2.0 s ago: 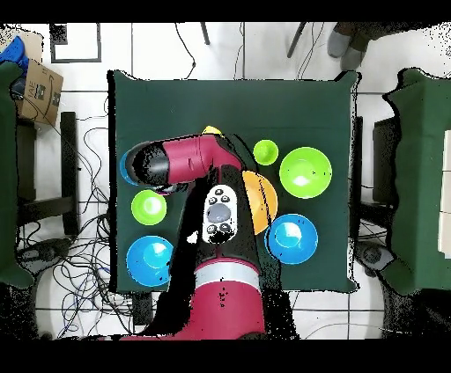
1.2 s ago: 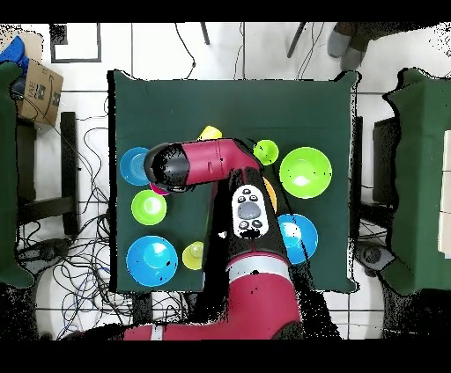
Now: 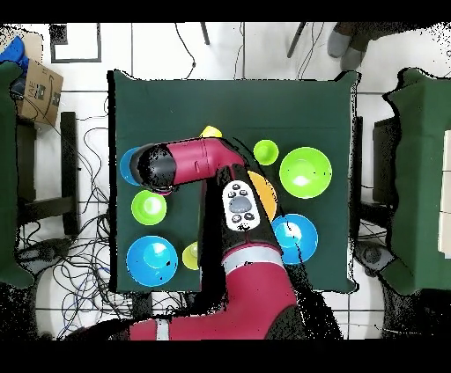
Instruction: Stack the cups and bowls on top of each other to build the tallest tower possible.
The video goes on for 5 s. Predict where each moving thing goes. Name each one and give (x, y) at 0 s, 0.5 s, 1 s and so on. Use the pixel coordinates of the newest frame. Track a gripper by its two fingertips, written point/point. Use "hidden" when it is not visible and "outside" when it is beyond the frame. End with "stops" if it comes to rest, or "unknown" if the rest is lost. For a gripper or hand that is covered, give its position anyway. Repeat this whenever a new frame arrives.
pink cup: (161, 182) (161, 182) hidden hidden hidden hidden hidden hidden (203, 182) (221, 185) (233, 187)
gripper: (168, 160)/(181, 165) (166, 161)/(179, 166) (168, 173)/(181, 177) (172, 187)/(185, 190) (173, 189)/(184, 192) (177, 188)/(177, 188) (187, 188)/(187, 188) (204, 182)/(204, 182) (219, 180)/(219, 180) (237, 186)/(237, 186) (247, 189)/(247, 189)

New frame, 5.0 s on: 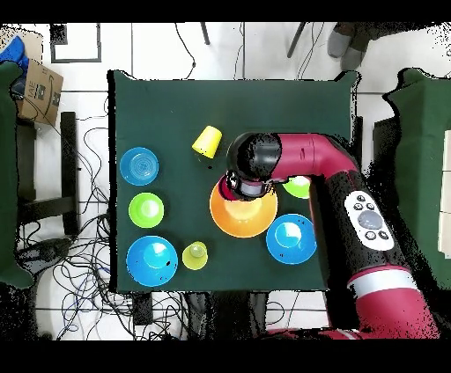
pink cup: (233, 186) (236, 189) (242, 188) (241, 195) (240, 198) stops
gripper: (246, 190)/(246, 190) (248, 192)/(248, 192) (254, 192)/(254, 192) (252, 189)/(266, 191) (253, 189)/(266, 191) (253, 189)/(266, 191) (253, 189)/(266, 191) (255, 189)/(269, 191) (258, 187)/(271, 189) (259, 183)/(273, 185) (262, 177)/(276, 179)

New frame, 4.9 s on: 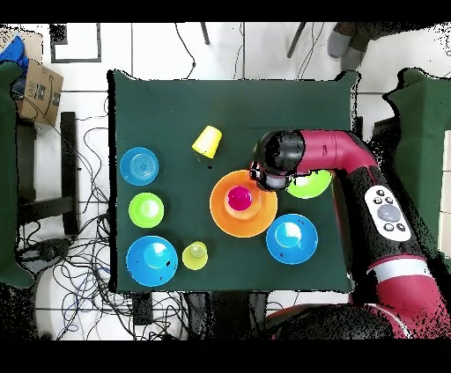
large green bowl: (305, 172) (305, 172) (305, 172) (305, 172) (306, 172) (309, 172) (310, 169) (308, 155) (301, 148) (297, 146) (292, 140)
gripper: (262, 177)/(275, 179) (267, 173)/(281, 174) (268, 171)/(282, 171) (269, 173)/(282, 173) (276, 176)/(286, 176) (284, 171)/(285, 171) (286, 169)/(286, 169) (286, 160)/(286, 160) (277, 155)/(277, 155) (275, 154)/(275, 154) (272, 149)/(272, 149)

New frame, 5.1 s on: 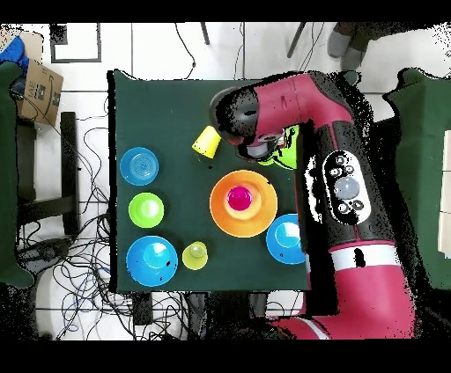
large green bowl: (291, 139) (285, 138) (271, 149) hidden hidden hidden hidden (254, 169) (252, 173) (250, 180) (249, 184)
gripper: (271, 149)/(271, 149) (270, 150)/(270, 150) (260, 161)/(260, 161) (242, 168)/(242, 168) (235, 171)/(235, 171) (238, 176)/(238, 176) (236, 182)/(236, 182) (233, 185)/(233, 185) (232, 188)/(232, 188) (230, 190)/(230, 190) (228, 193)/(228, 193)

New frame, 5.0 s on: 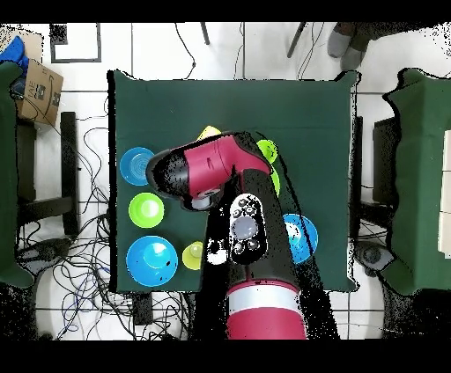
large green bowl: (249, 184) (245, 188) (242, 188) (245, 192) (250, 195) (252, 196) (249, 196) (244, 194) (242, 194) (248, 197) (251, 198)
gripper: (228, 193)/(228, 193) (224, 195)/(224, 195) (220, 196)/(220, 196) (223, 196)/(223, 196) (228, 197)/(228, 197) (230, 198)/(230, 198) (227, 198)/(227, 198) (221, 198)/(221, 198) (220, 199)/(220, 199) (225, 202)/(225, 202) (227, 202)/(227, 202)

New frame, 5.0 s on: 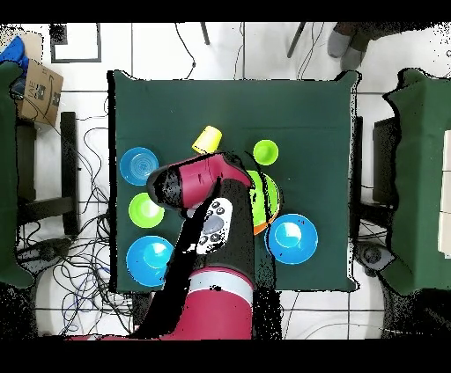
large green bowl: (251, 198) (250, 198) (247, 200) (247, 200) (245, 201) (242, 201) (242, 201) (243, 202) stops
gripper: (227, 202)/(227, 202) (226, 203)/(226, 203) (223, 204)/(223, 204) (223, 205)/(223, 205) (220, 204)/(220, 204) (218, 204)/(218, 204) (218, 204)/(218, 204) (219, 207)/(219, 207) stops

